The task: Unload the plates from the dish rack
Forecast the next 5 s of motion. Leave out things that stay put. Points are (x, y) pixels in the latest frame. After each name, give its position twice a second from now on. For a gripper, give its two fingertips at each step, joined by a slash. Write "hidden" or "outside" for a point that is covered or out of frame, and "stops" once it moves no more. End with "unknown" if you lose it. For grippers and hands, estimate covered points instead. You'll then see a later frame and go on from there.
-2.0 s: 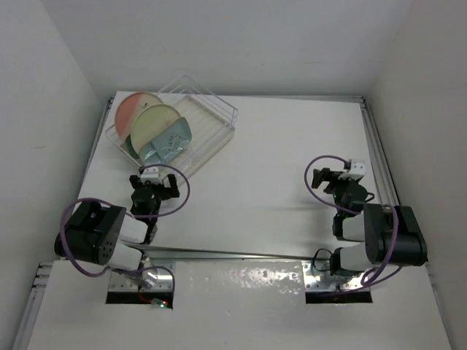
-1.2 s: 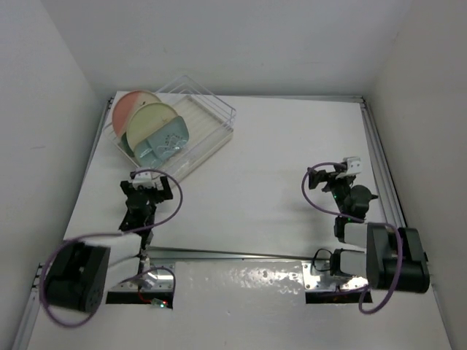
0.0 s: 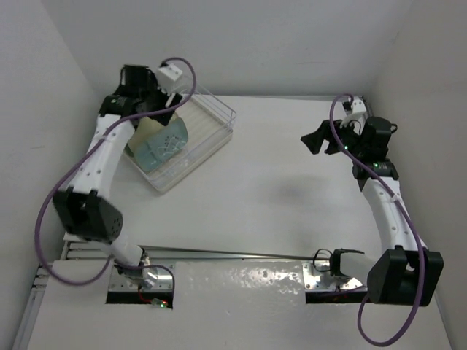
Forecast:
light teal rectangular divided plate: (161, 144) (161, 144) (160, 135) (172, 105) (207, 122) (228, 144) (256, 159) (278, 124) (279, 134) stops
robot's left gripper: (150, 101)/(169, 114) (153, 129)/(159, 134) (156, 127)/(159, 129) (158, 97)/(162, 99) (195, 120)/(197, 120) (221, 147)/(223, 147) (248, 162)/(250, 161) (270, 125)/(272, 124) (271, 136)/(273, 135) (268, 139)/(272, 138) (267, 135)/(268, 135)
robot's right gripper: (302, 137)/(320, 133) (295, 157)/(311, 153) (295, 156)/(311, 153) (295, 152)/(309, 151) (250, 126)/(263, 125) (255, 132)/(272, 131) (277, 150)/(296, 151) (281, 153)/(302, 153) (284, 155)/(305, 154) stops

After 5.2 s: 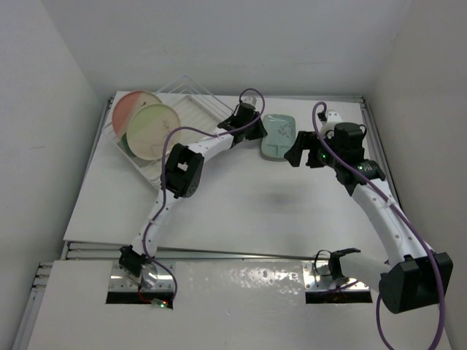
green and cream round plate: (154, 132) (154, 132) (154, 132) (154, 132) (154, 132) (154, 132) (154, 132) (154, 132) (155, 128) (155, 119) (167, 113)
robot's left gripper: (263, 134)/(267, 133) (264, 132)/(266, 132) (265, 134)/(266, 134) (263, 136)/(265, 135) (263, 133)/(271, 132) (218, 61)/(236, 74) (129, 91)/(153, 99) (134, 110)/(147, 114) (141, 112)/(147, 114) (145, 104)/(150, 106) (139, 71)/(141, 72)
robot's right gripper: (286, 154)/(308, 153) (286, 155)/(308, 153) (286, 155)/(308, 153) (287, 155)/(309, 153) (285, 156)/(306, 154) (280, 140)/(300, 132) (270, 144)/(287, 140) (270, 148)/(286, 144) (272, 148)/(289, 145) (273, 145)/(290, 143) (273, 142)/(290, 141)

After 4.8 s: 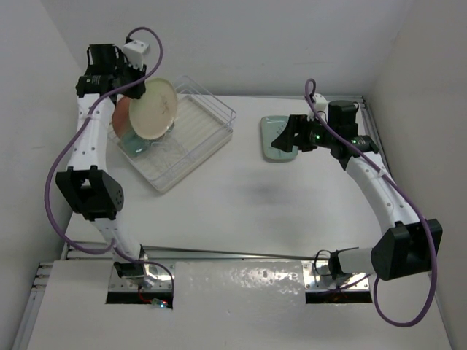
green and cream round plate: (153, 109) (183, 117) (190, 117) (191, 117) (193, 115) (191, 97) (211, 102) (230, 123) (230, 136) (238, 171) (259, 196)
robot's left gripper: (142, 87)/(146, 89) (137, 69)/(139, 70) (171, 101)/(191, 112) (178, 103)/(184, 106) (185, 98)/(188, 99) (180, 77)/(183, 79) (198, 73)/(200, 74) (225, 101)/(227, 102) (223, 108)/(225, 109) (214, 124)/(223, 127) (200, 100)/(212, 104)
robot's right gripper: (273, 143)/(290, 141) (272, 142)/(289, 140) (271, 142)/(288, 141) (272, 144)/(288, 142) (272, 145)/(289, 143) (272, 144)/(289, 142) (265, 134)/(283, 132) (253, 127)/(267, 126) (253, 140)/(254, 140) (260, 174)/(261, 174) (282, 200)/(283, 201)

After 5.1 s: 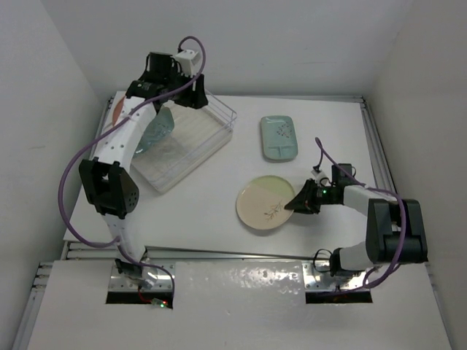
green and cream round plate: (266, 203) (275, 208) stops
light teal rectangular divided plate: (148, 133) (148, 133) (148, 133) (148, 133) (148, 133) (149, 131) (150, 120) (154, 94) (178, 93) (207, 104) (211, 107)
robot's left gripper: (193, 98)/(207, 102) (169, 97)/(183, 99) (162, 95)/(179, 98) (143, 95)/(161, 105) (145, 117)/(154, 124) (148, 120)/(152, 123) (148, 107)/(152, 110) (144, 84)/(148, 86) (166, 77)/(170, 78) (198, 98)/(200, 97) (206, 101)/(208, 100)
robot's right gripper: (285, 207)/(286, 209) (293, 216)/(294, 218) (293, 217)/(298, 224) (305, 206)/(321, 216) (309, 198)/(325, 207) (310, 197)/(326, 205) (310, 190)/(327, 198) (311, 184)/(327, 192) (282, 141)/(298, 144) (226, 110)/(240, 113) (220, 113)/(222, 113)

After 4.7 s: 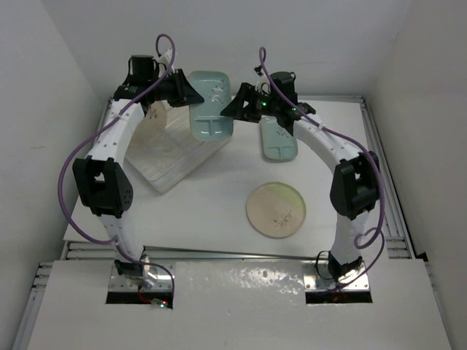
light teal rectangular divided plate: (211, 106) (212, 107) (251, 106) (273, 125) (277, 131) (281, 135) stops
robot's left gripper: (202, 100)/(205, 99) (204, 102)/(208, 100) (181, 94)/(199, 92) (156, 91)/(176, 90) (154, 93)/(174, 92) (154, 93)/(174, 92) (154, 93)/(174, 92) (152, 92)/(172, 93) (148, 92)/(168, 94) (122, 90)/(147, 97) (114, 100)/(135, 108)
robot's right gripper: (222, 113)/(233, 116) (220, 114)/(221, 114) (260, 114)/(261, 115) (283, 128)/(284, 128) (289, 135)/(290, 136) (287, 138)/(291, 140) (285, 137)/(297, 140) (292, 131)/(307, 132) (292, 150)/(297, 152) (287, 144)/(300, 148) (289, 132)/(305, 134)

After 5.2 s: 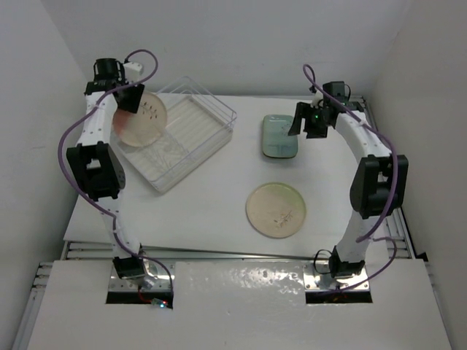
pink and cream round plate: (140, 119) (140, 117) (139, 109) (139, 91) (184, 93) (202, 112) (221, 129) (253, 149) (281, 199) (277, 206) (278, 209)
robot's left gripper: (124, 104)/(137, 109) (132, 105)/(136, 107) (126, 89)/(130, 91) (128, 76)/(131, 77) (175, 79)/(178, 80) (195, 93)/(197, 94) (190, 98)/(198, 101) (173, 86)/(188, 90) (166, 74)/(183, 78) stops
robot's right gripper: (290, 134)/(306, 137) (291, 136)/(308, 138) (292, 134)/(308, 136) (283, 132)/(299, 133) (237, 95)/(251, 94) (219, 114)/(225, 113) (229, 132)/(230, 132) (267, 139)/(268, 140) (291, 195)/(294, 196) (289, 203)/(291, 204) (296, 207)/(304, 211)

